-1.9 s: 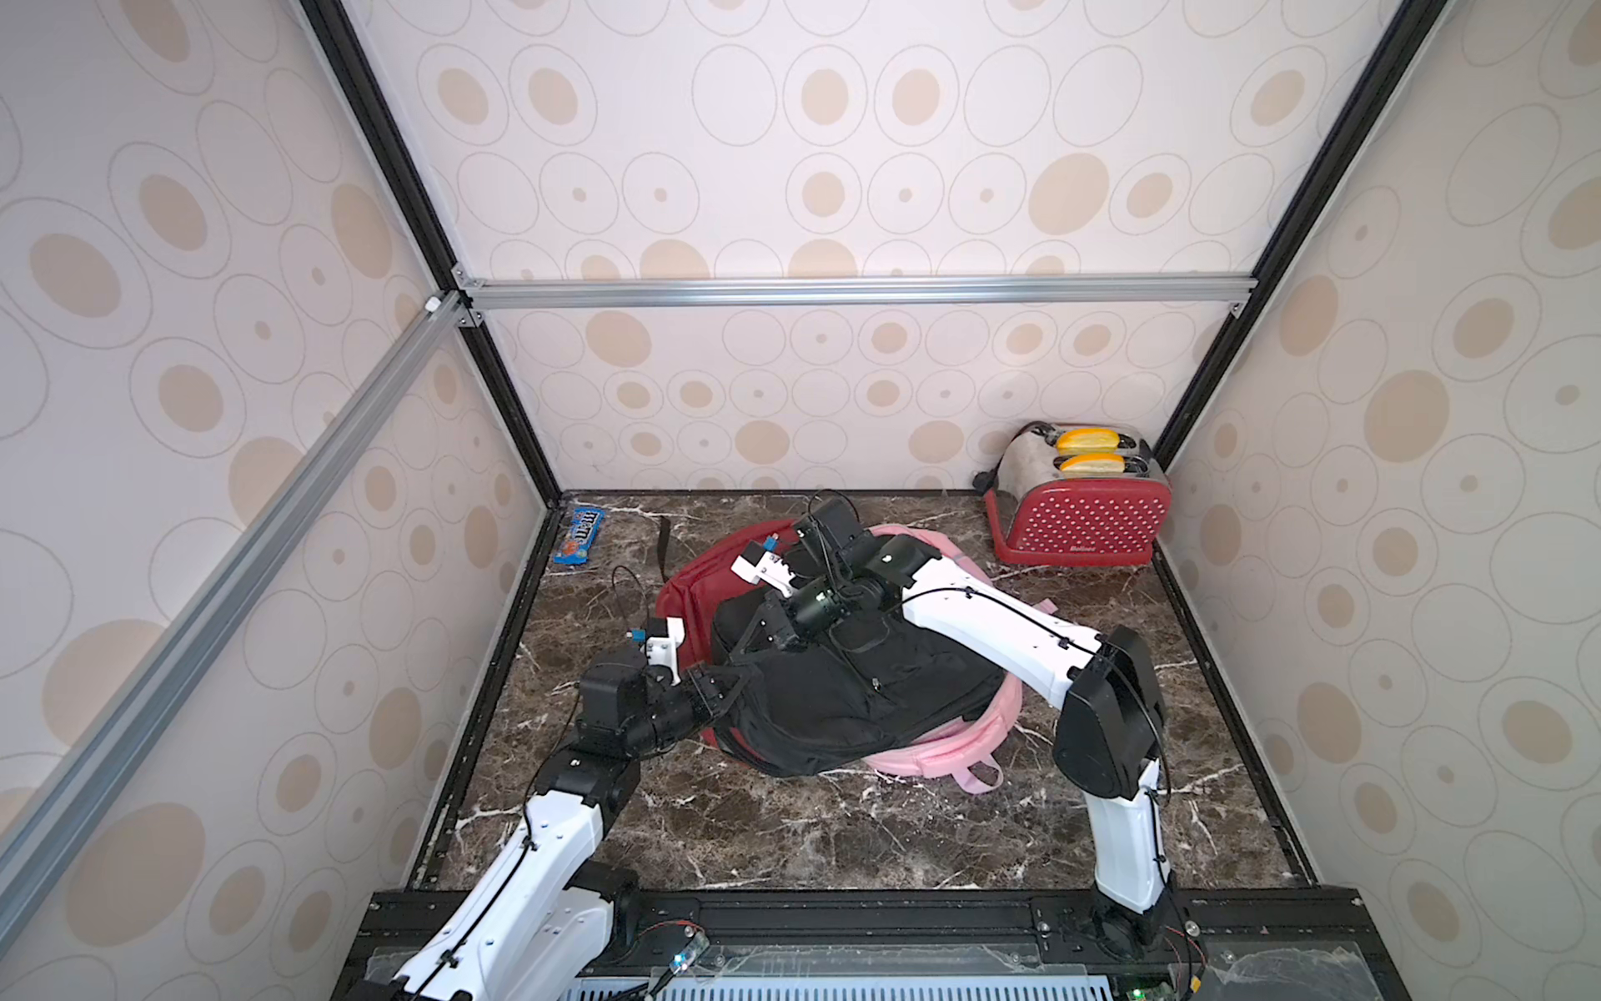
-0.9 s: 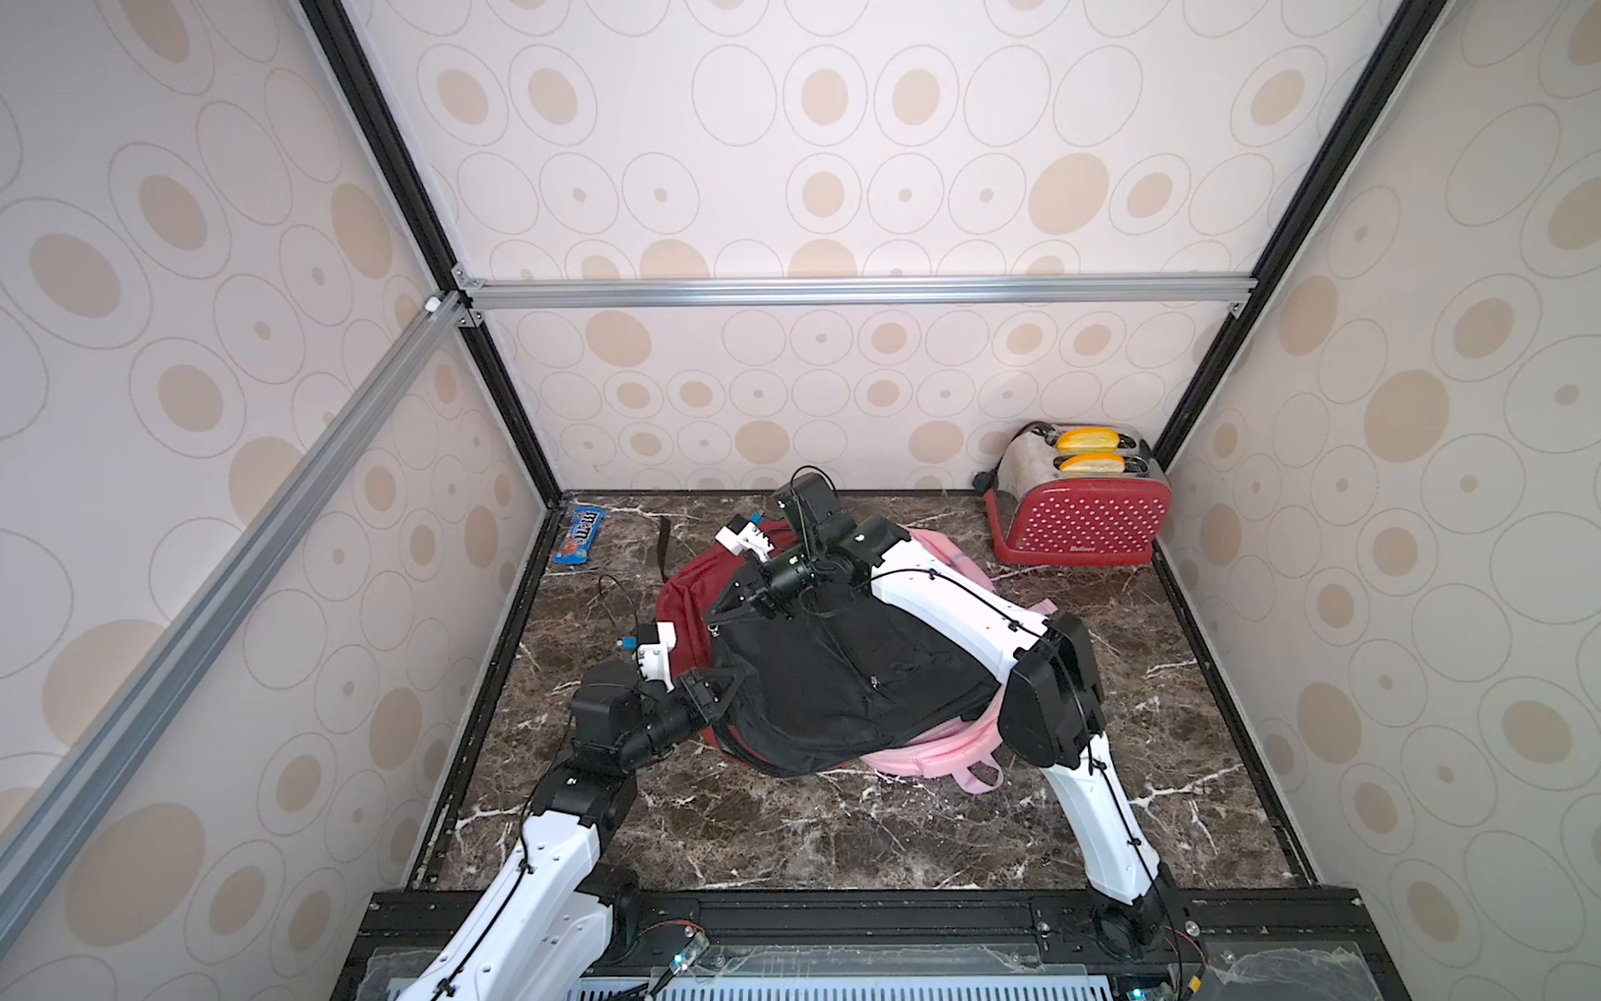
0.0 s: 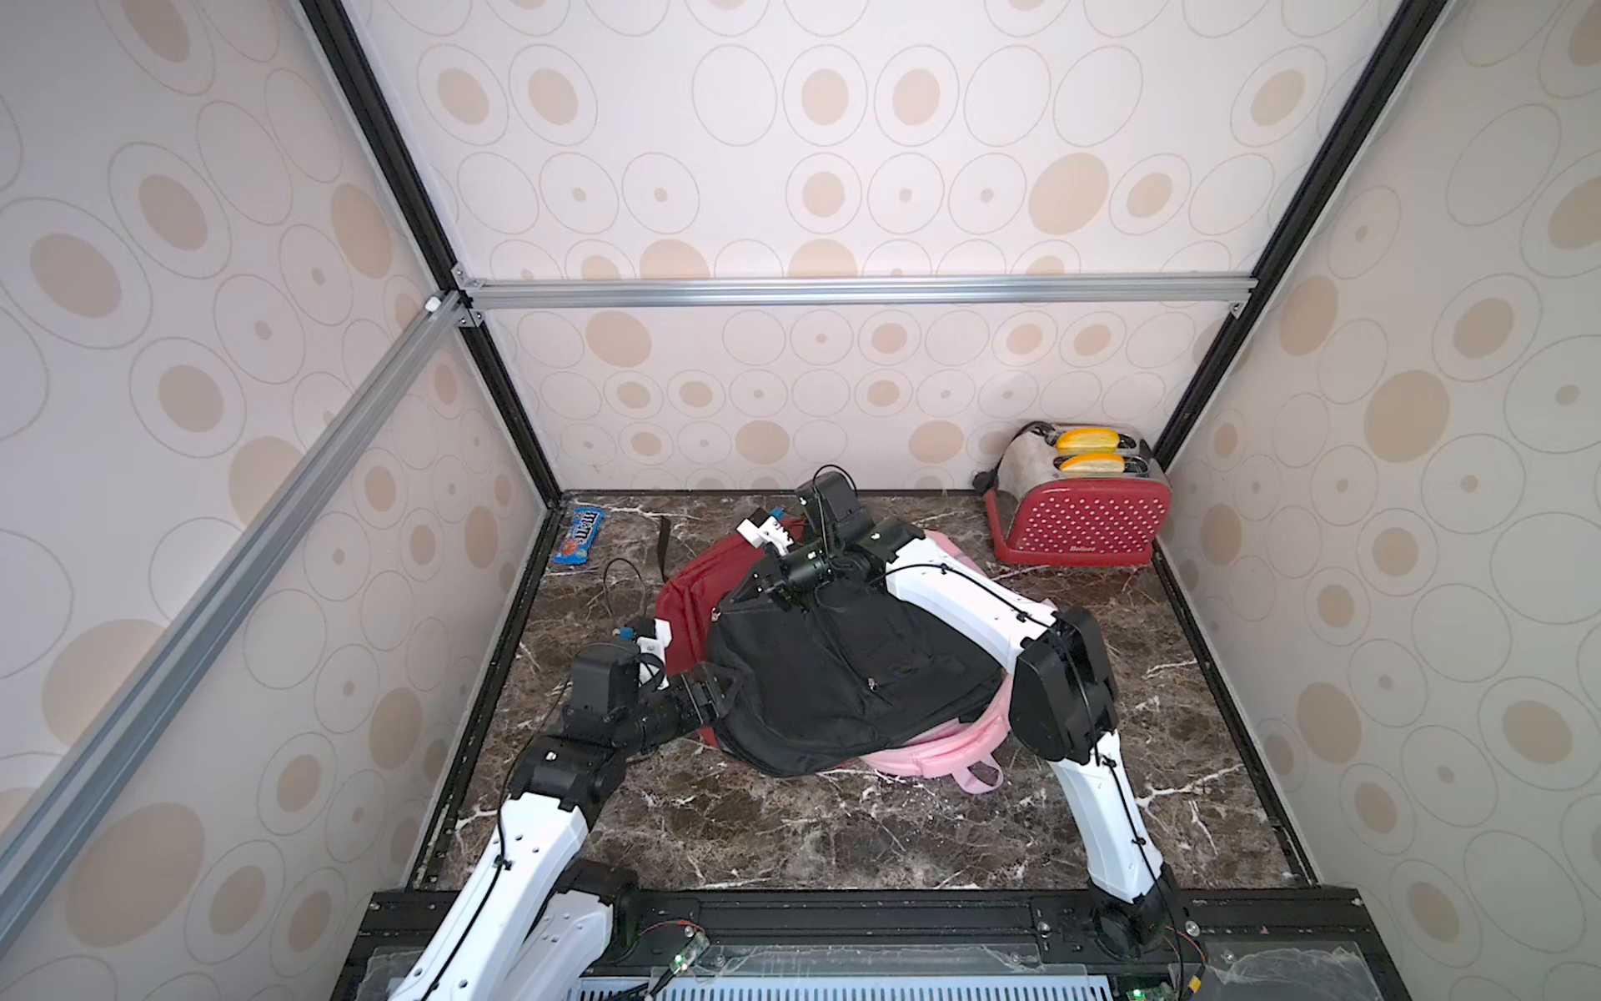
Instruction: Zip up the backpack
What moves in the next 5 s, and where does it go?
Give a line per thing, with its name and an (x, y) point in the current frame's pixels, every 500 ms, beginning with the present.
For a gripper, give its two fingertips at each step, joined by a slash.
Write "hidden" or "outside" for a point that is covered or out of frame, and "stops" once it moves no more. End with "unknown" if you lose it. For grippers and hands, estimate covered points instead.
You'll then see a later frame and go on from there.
robot's left gripper: (708, 696)/(740, 676) (705, 668)/(741, 649) (710, 636)/(744, 617) (732, 636)/(739, 632) (734, 641)/(735, 640) (734, 645)/(735, 644) (716, 664)/(742, 646) (709, 633)/(740, 613) (735, 622)/(736, 621) stops
robot's right gripper: (725, 611)/(725, 611) (727, 620)/(727, 620) (725, 610)/(725, 610) (724, 608)/(724, 608) (718, 602)/(718, 602) (745, 576)/(745, 576) (753, 577)/(753, 577) (752, 595)/(752, 595) (748, 583)/(748, 583) (751, 576)/(751, 576) (781, 565)/(781, 565)

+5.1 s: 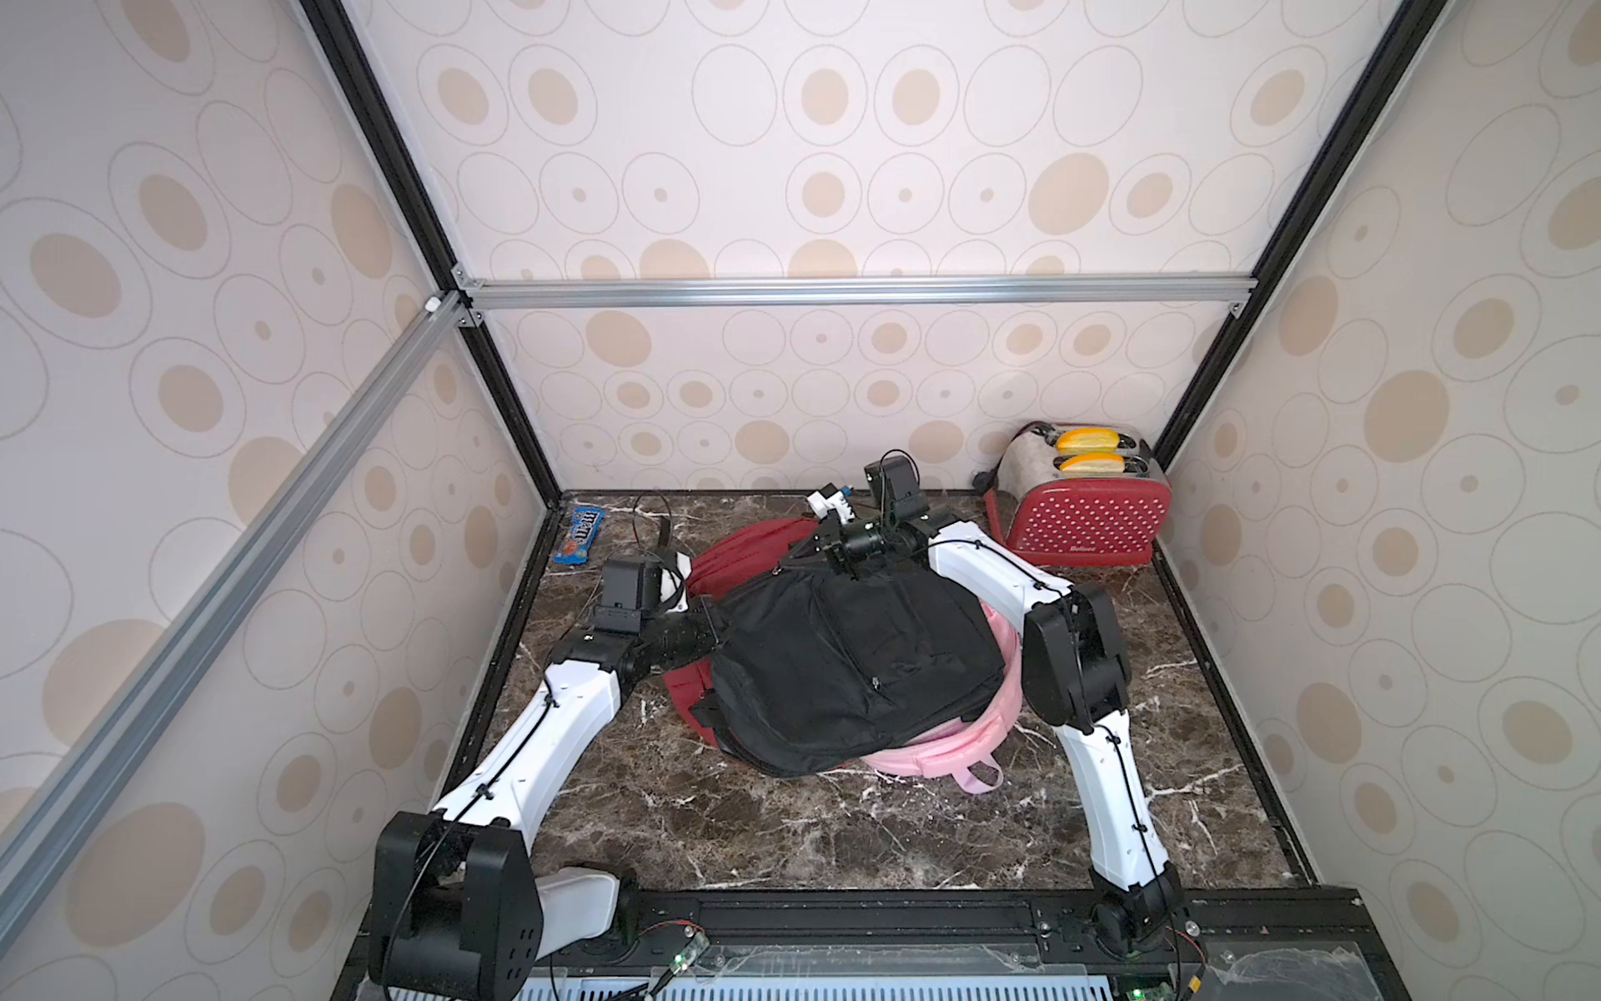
black backpack: (841, 658) (841, 655) (840, 653) (839, 651) (839, 651) (846, 649) (844, 634) (823, 606) (785, 583) (780, 598) (772, 600)
robot's left gripper: (731, 623)/(732, 622) (728, 625)/(730, 624) (724, 629)/(725, 627) (695, 644)/(720, 618) (677, 684)/(722, 648) (729, 729)/(777, 697) (775, 705)/(775, 704) (744, 655)/(746, 654) (713, 643)/(714, 642) (710, 674)/(711, 673) (706, 682)/(707, 681)
robot's right gripper: (786, 564)/(786, 564) (796, 567)/(796, 567) (795, 523)/(804, 539) (913, 559)/(936, 563) (983, 650)/(1011, 655) (998, 653)/(1027, 659) (1007, 650)/(1037, 657) (1024, 646)/(1057, 656) (1006, 646)/(1045, 663) (977, 624)/(1005, 642) (984, 619)/(985, 620)

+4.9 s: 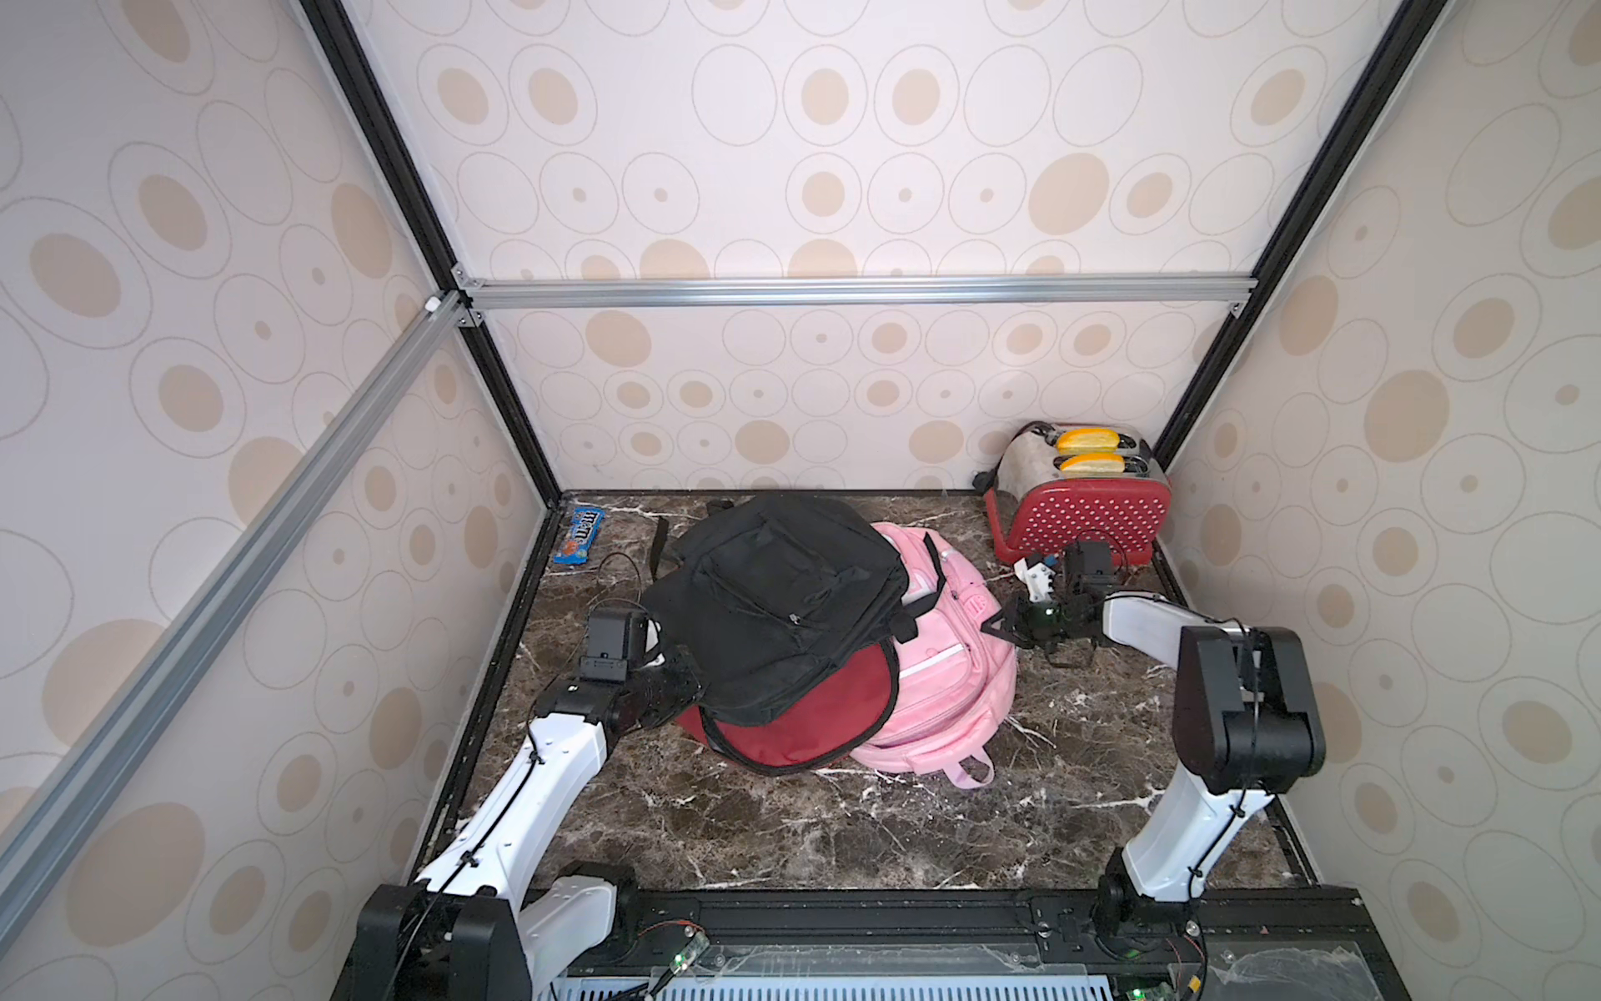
pink backpack: (913, 651) (910, 626) (1023, 617) (904, 610) (846, 642) (853, 661) stops
robot's left gripper: (707, 679)/(709, 678) (702, 697)/(704, 696) (738, 683)/(739, 682) (755, 690)/(757, 689) (740, 714)/(748, 707) (731, 705)/(754, 684) (715, 706)/(751, 670) (744, 710)/(769, 673) (740, 663)/(771, 631) (738, 691)/(773, 659) (764, 695)/(791, 667)
robot's right gripper: (983, 626)/(984, 627) (960, 584)/(960, 584) (1018, 587)/(1019, 587) (945, 526)/(945, 526) (948, 618)/(948, 618) (976, 646)/(977, 647) (974, 645)/(975, 646) (965, 637)/(965, 638) (977, 639)/(977, 640) stops

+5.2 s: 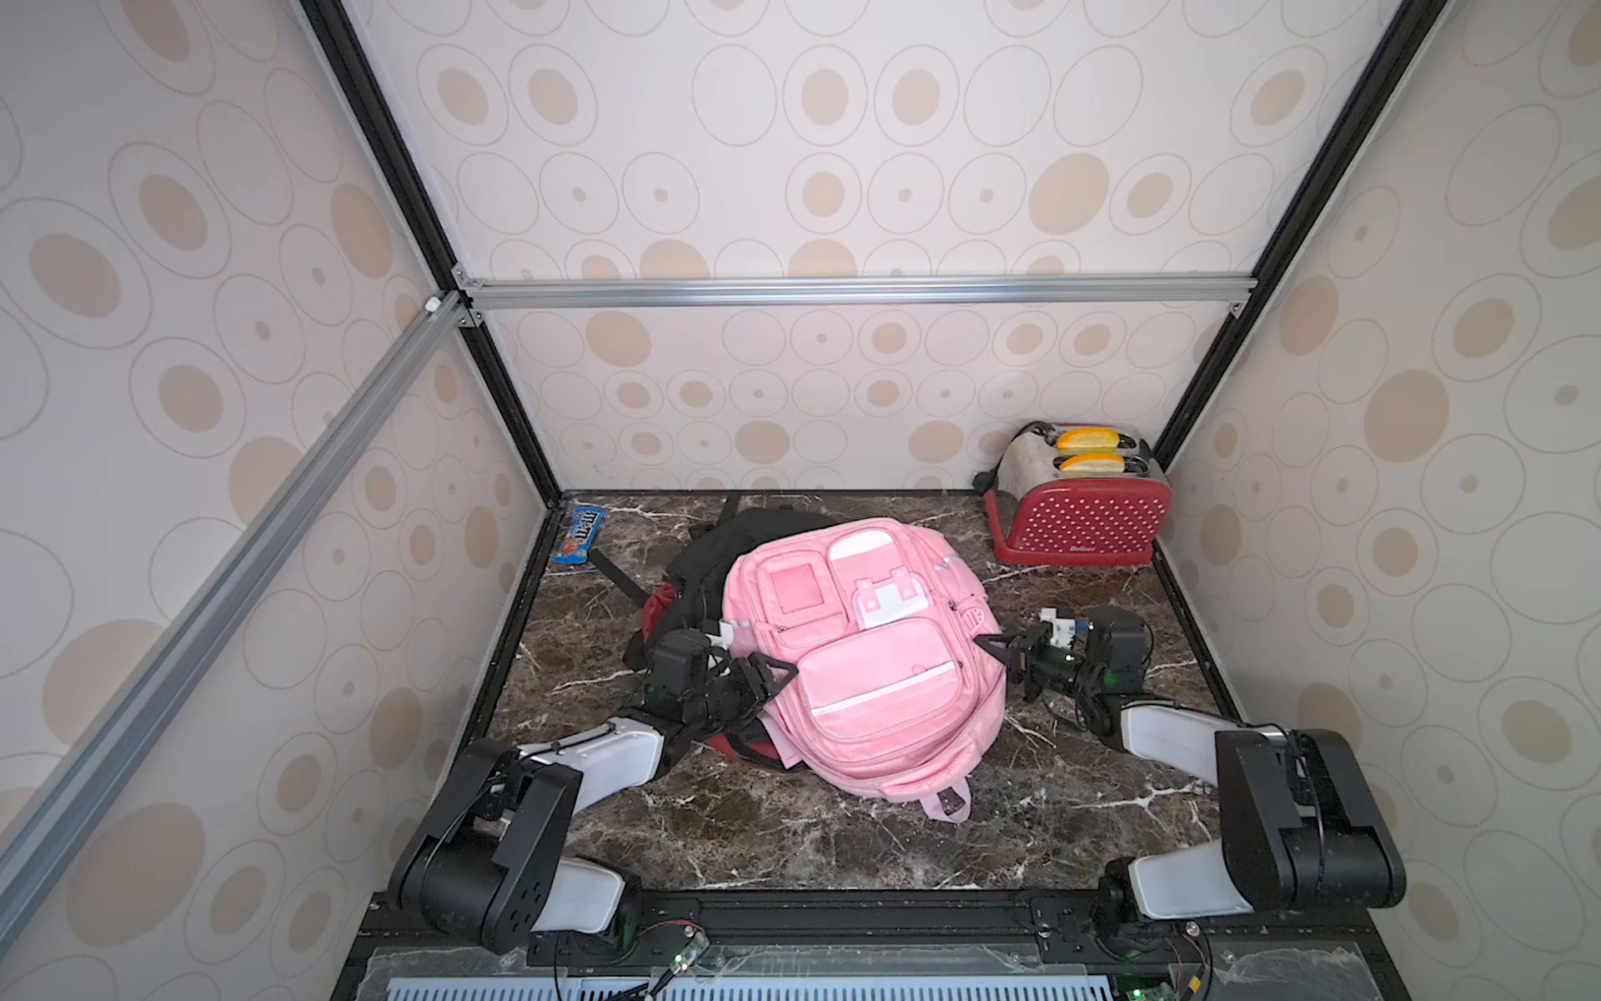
robot's right gripper: (978, 640)/(978, 641) (988, 614)/(1000, 632) (927, 594)/(944, 589) (825, 628)/(841, 613) (787, 632)/(802, 614) (773, 644)/(781, 631) (764, 645)/(771, 633) stops

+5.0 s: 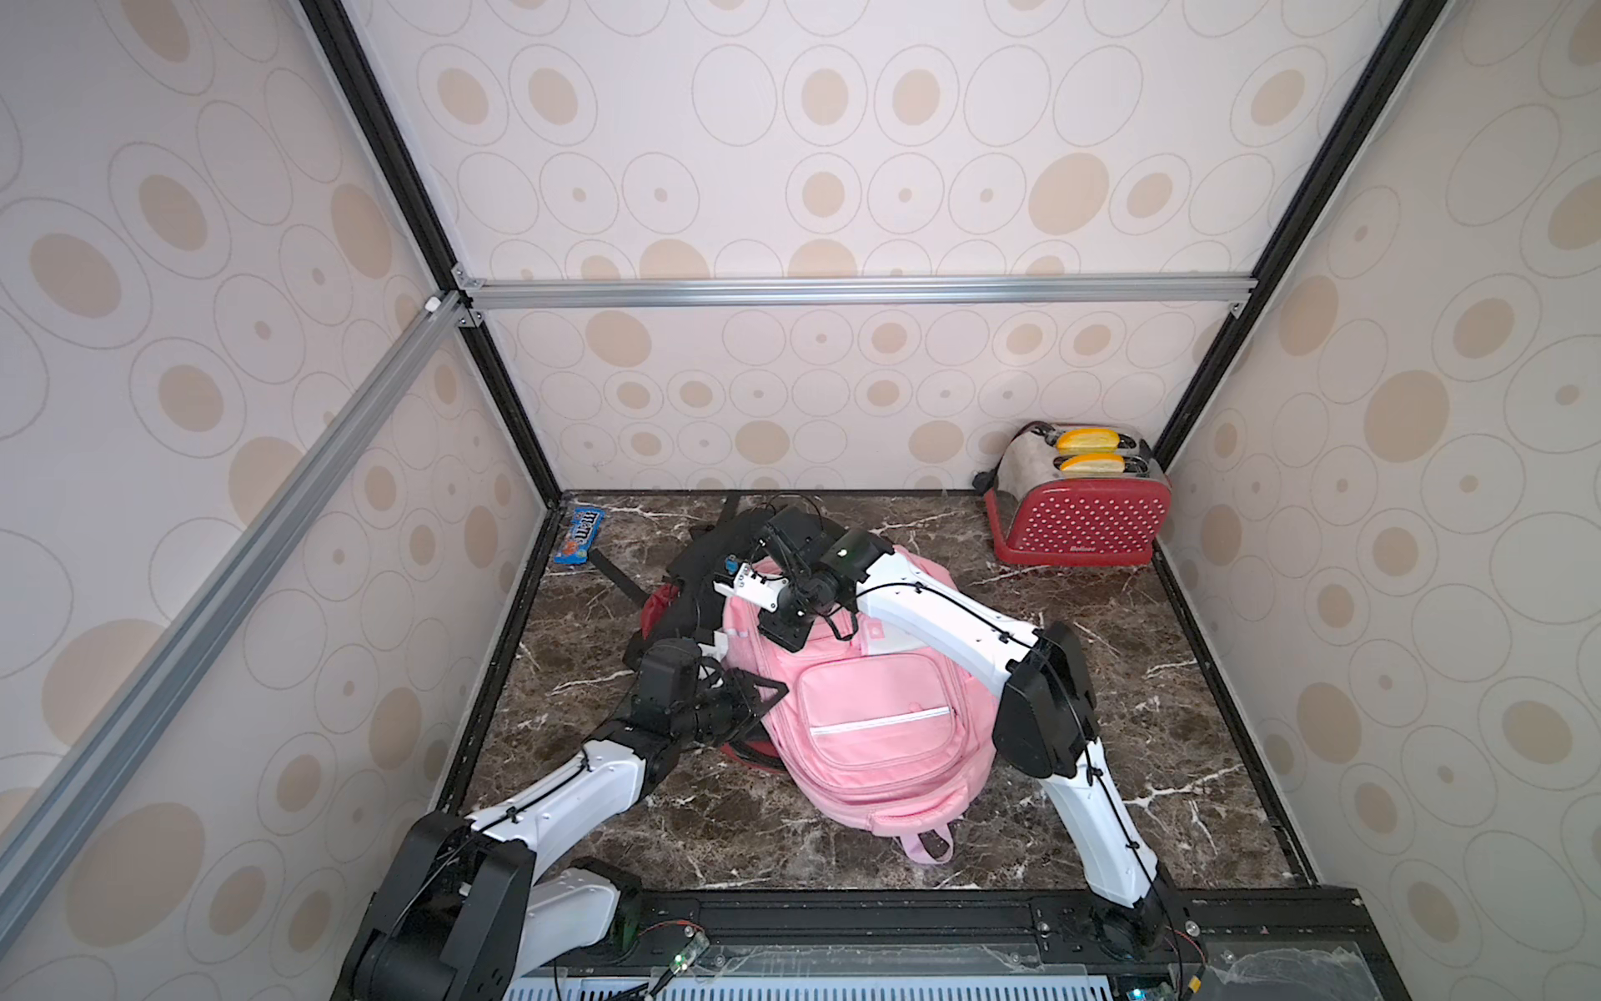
pink backpack: (866, 688) (866, 687) (868, 686) (868, 686) (868, 686) (868, 686) (867, 684) (867, 681) (869, 660) (865, 633) (859, 641)
robot's left gripper: (780, 696)/(786, 689) (784, 693)/(789, 686) (784, 691)/(790, 684) (784, 691)/(790, 684) (784, 690)/(790, 684) (783, 693)/(789, 686) (779, 684)/(786, 677) (781, 678)/(789, 671) (782, 617)/(790, 610) (779, 575)/(787, 568) (741, 557)/(768, 536)
robot's right gripper: (765, 632)/(766, 631) (776, 625)/(776, 625) (786, 619)/(786, 619) (809, 618)/(809, 618) (838, 619)/(838, 619) (858, 611)/(876, 607) (985, 591)/(1007, 601) (954, 602)/(965, 611) (985, 587)/(985, 587) (985, 617)/(985, 617) (981, 627)/(981, 628)

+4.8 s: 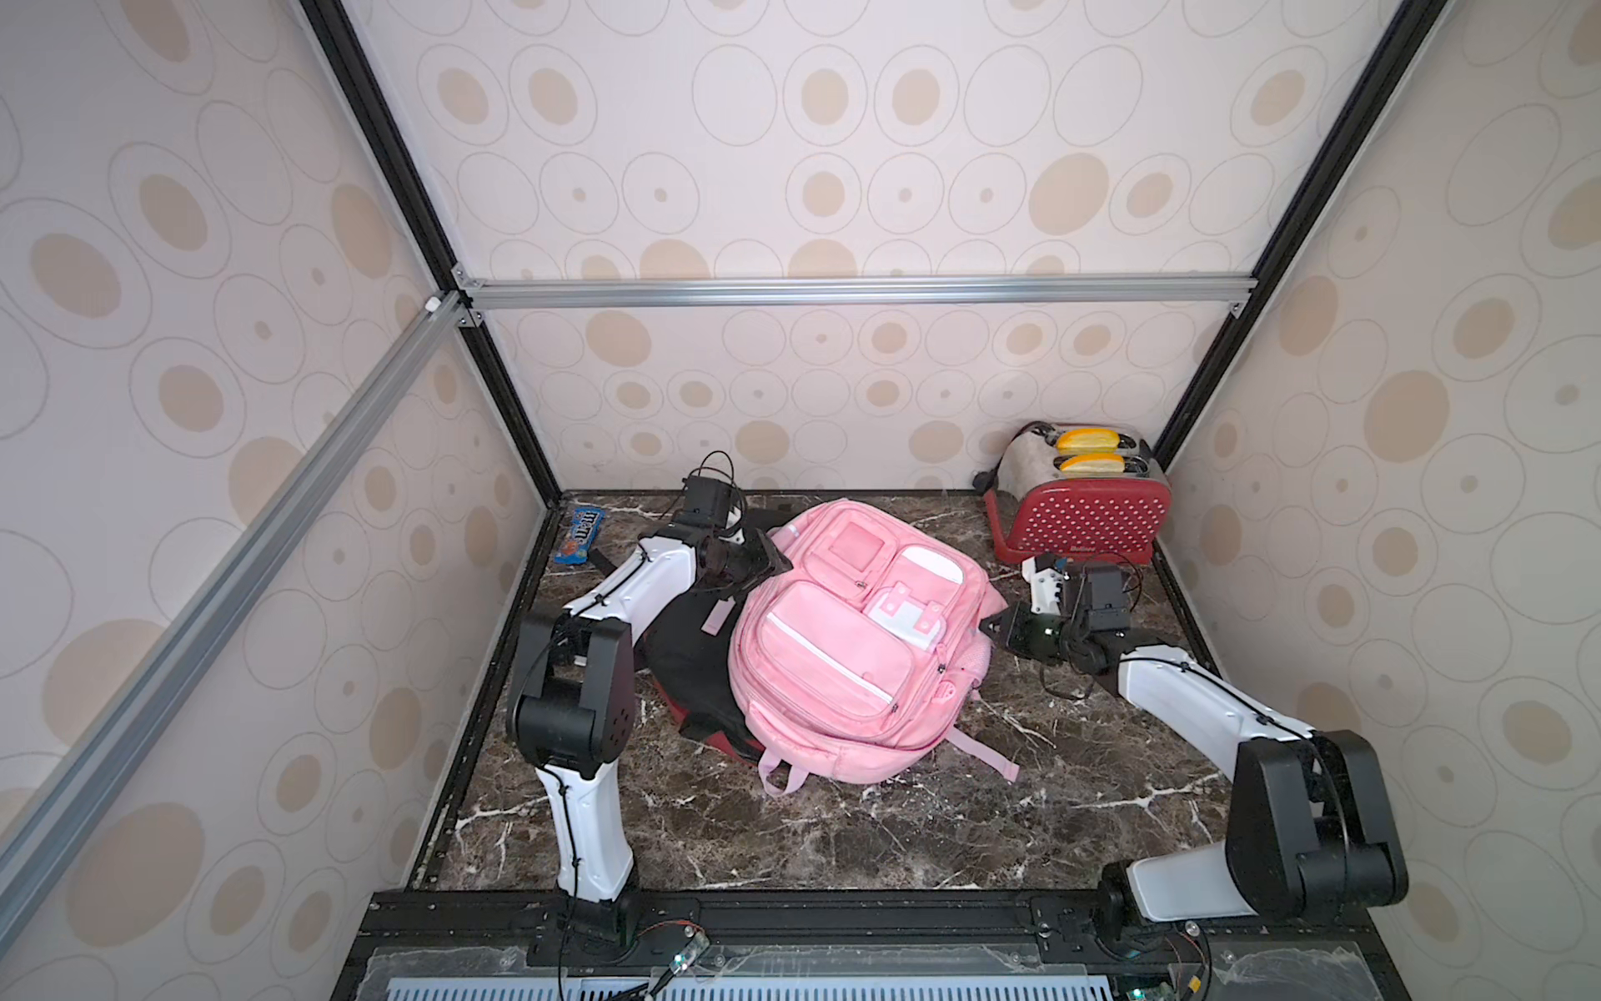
robot's left gripper: (767, 580)/(787, 563) (702, 575)/(735, 553) (719, 697)/(743, 670) (740, 724)/(768, 693) (768, 730)/(783, 717) (773, 707)/(775, 705) (736, 645)/(739, 643) (702, 665)/(750, 627) (728, 709)/(776, 672) (746, 707)/(778, 678) (754, 696)/(758, 692)
robot's right gripper: (982, 626)/(982, 626) (982, 628)/(982, 629) (982, 633)/(983, 633) (983, 633)/(983, 633) (985, 630)/(985, 630) (987, 625)/(987, 625) (966, 634)/(966, 635) (965, 658)/(965, 659) (965, 657)/(965, 657) stops

